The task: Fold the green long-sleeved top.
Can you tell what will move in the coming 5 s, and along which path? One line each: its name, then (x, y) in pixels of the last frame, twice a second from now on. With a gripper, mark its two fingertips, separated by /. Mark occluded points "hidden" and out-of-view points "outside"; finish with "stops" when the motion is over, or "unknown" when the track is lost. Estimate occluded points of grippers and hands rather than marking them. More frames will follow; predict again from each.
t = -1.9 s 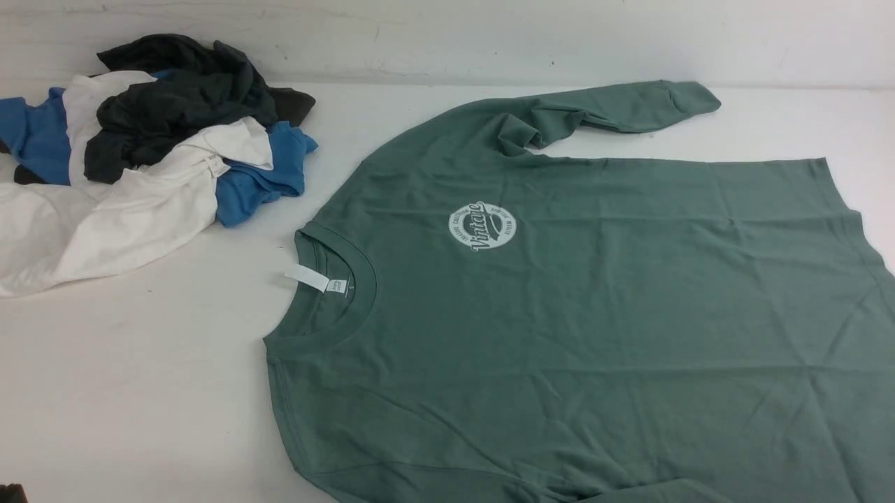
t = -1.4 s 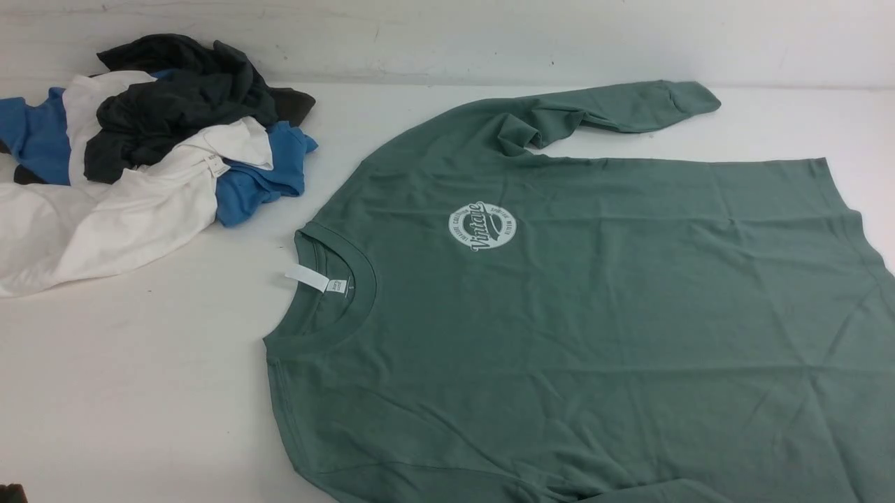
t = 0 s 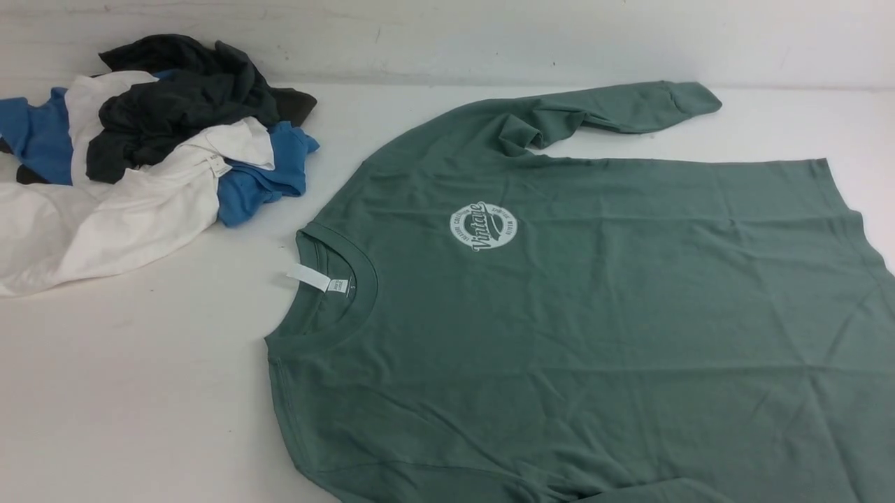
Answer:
robot's left gripper: outside (297, 164)/(297, 164) (346, 139)/(346, 139) (341, 155)/(341, 155) (341, 156)/(341, 156) (342, 155)/(342, 155) (342, 155)/(342, 155) (342, 155)/(342, 155) (342, 155)/(342, 155) (332, 120)/(332, 120) (324, 93)/(324, 93)
robot's right gripper: outside outside (798, 478)/(805, 475) outside outside (600, 472)/(602, 469) (558, 425)/(594, 386) outside outside outside outside

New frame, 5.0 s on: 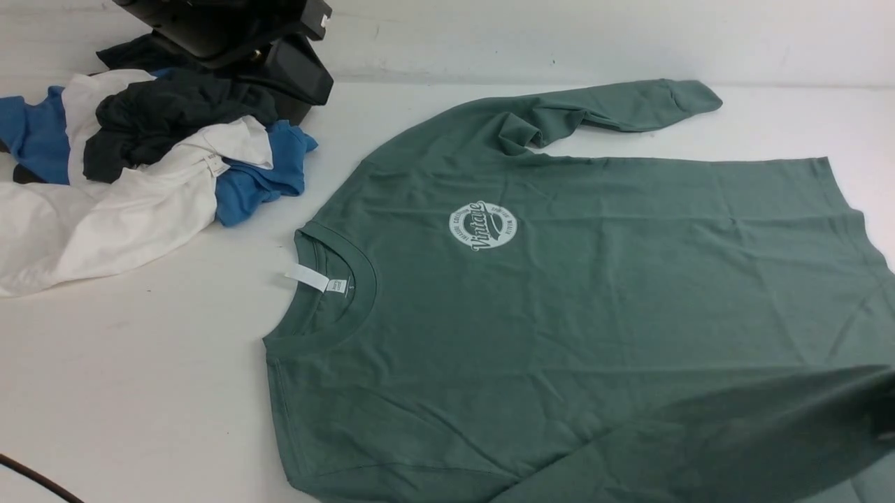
green long-sleeved top: (596, 317) (599, 314) (601, 313) (601, 313) (601, 313) (601, 313) (601, 314) (588, 323) (547, 351) stops
robot's left gripper: (324, 93)/(324, 93) (324, 93)/(324, 93) (324, 94)/(324, 94) (324, 94)/(324, 94) (301, 151)/(301, 151) (238, 420)/(270, 419) (295, 439)/(348, 440) (323, 464)/(330, 464) outside outside (349, 210)/(355, 211)
robot's right gripper: outside outside (792, 259)/(819, 261) (757, 89)/(809, 93) (781, 280)/(782, 280) (786, 281)/(786, 281) (781, 281)/(781, 281) (778, 279)/(778, 279) (846, 346)/(846, 346) (818, 281)/(822, 281) (778, 180)/(805, 181)

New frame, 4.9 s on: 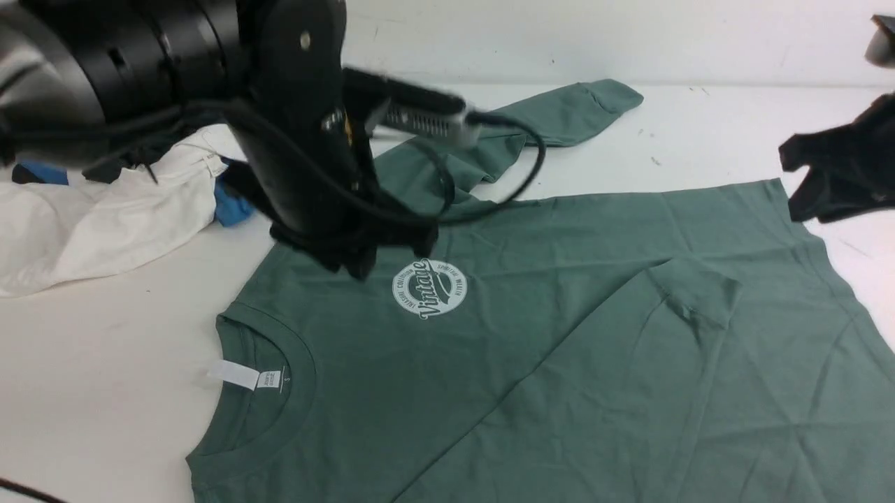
robot's left gripper: (340, 267)/(362, 275) (358, 180)/(358, 180) (363, 198)/(363, 198) (373, 222)/(373, 222) (374, 222)/(374, 222) (372, 221)/(372, 221) (362, 219)/(362, 219) stops
robot's right gripper: (797, 215)/(818, 216) (683, 102)/(729, 104) (591, 112)/(629, 109) (518, 149)/(554, 139) (481, 163)/(512, 156) (498, 176)/(500, 176) (530, 101)/(532, 101) (507, 224)/(514, 223) (562, 118)/(604, 121) (579, 160)/(617, 165) (575, 165)/(593, 167)

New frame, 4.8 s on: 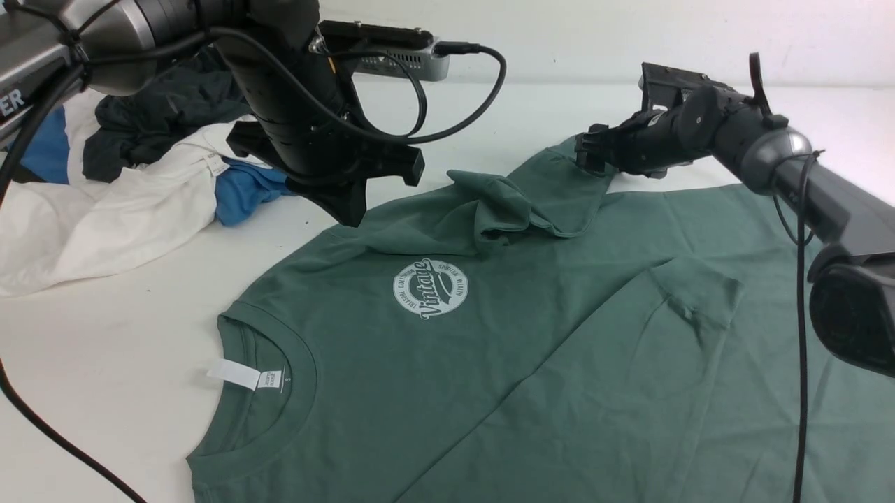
green long-sleeved top: (548, 362) (548, 359) (550, 364) (554, 374) stops
robot's left gripper: (357, 217)/(357, 217) (342, 193)/(342, 193) (209, 91)/(209, 91) (210, 82)/(210, 82) (215, 83)/(215, 83) (215, 83)/(215, 83) (225, 96)/(225, 96) (238, 109)/(238, 109) (231, 41)/(231, 41) (246, 66)/(246, 66) (248, 70)/(248, 70)
robot's right gripper: (580, 159)/(616, 164) (571, 139)/(572, 139) outside (702, 155)/(703, 154) outside (775, 423)/(823, 404) outside/(815, 501) (742, 461)/(745, 460) (805, 57)/(809, 54) outside (803, 447)/(840, 431)

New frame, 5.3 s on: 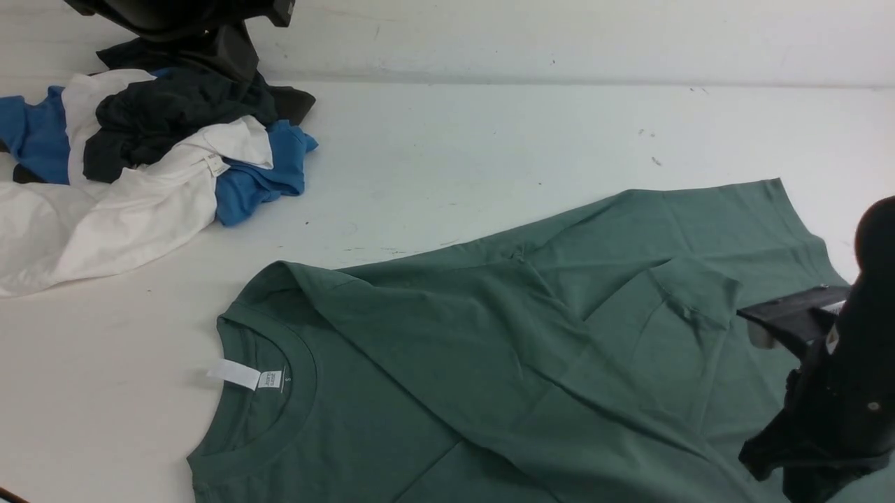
green long-sleeved top: (557, 380) (557, 380) (557, 380) (557, 380) (557, 380) (557, 380) (557, 380) (557, 380) (558, 380) (588, 379) (681, 373)
robot's left gripper: (248, 70)/(248, 70) (248, 70)/(248, 70) (248, 70)/(248, 70) (248, 70)/(248, 70) (248, 70)/(248, 70) (247, 70)/(247, 70) (249, 83)/(249, 83) (249, 83)/(249, 83) (249, 83)/(249, 83) (208, 78)/(208, 78) (131, 67)/(132, 67)
robot's right gripper: (799, 498)/(800, 497) outside outside outside outside (884, 457)/outside (882, 425)/outside (862, 366)/outside (835, 374)/(876, 371) outside outside

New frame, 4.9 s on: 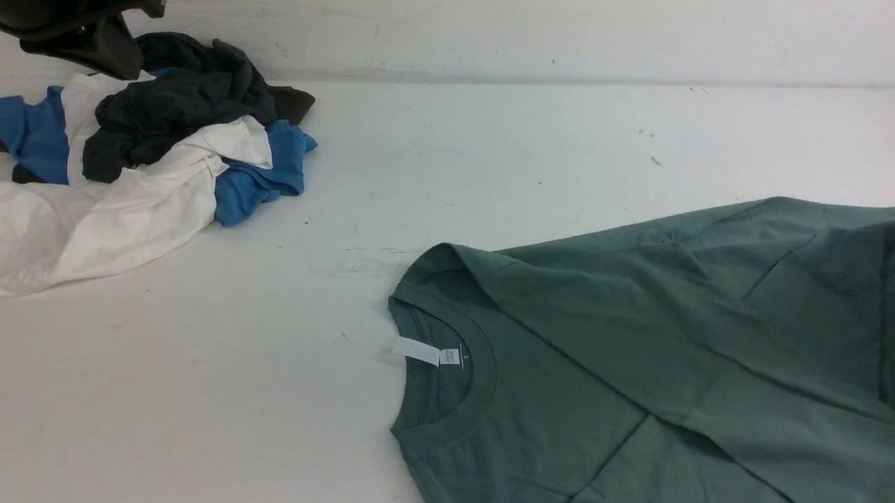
green long-sleeved top: (692, 374) (639, 375) (610, 394) (610, 394) (610, 394) (610, 394) (609, 394) (607, 395) (598, 385) stops
robot's left gripper: (134, 67)/(134, 67) (134, 67)/(134, 67) (139, 66)/(139, 66) (140, 66)/(140, 66) (140, 66)/(140, 66) (142, 65)/(142, 65) (146, 65)/(146, 65) (151, 64)/(151, 64) stops
robot's right gripper: outside (627, 200)/(629, 200) (460, 456)/(484, 446) (470, 350)/(518, 327) (688, 371)/(737, 368) (695, 399)/(741, 394) (689, 386)/(722, 382) (605, 287)/(606, 287) (396, 256)/(399, 257) (424, 215)/(464, 217) (593, 334)/(638, 315)

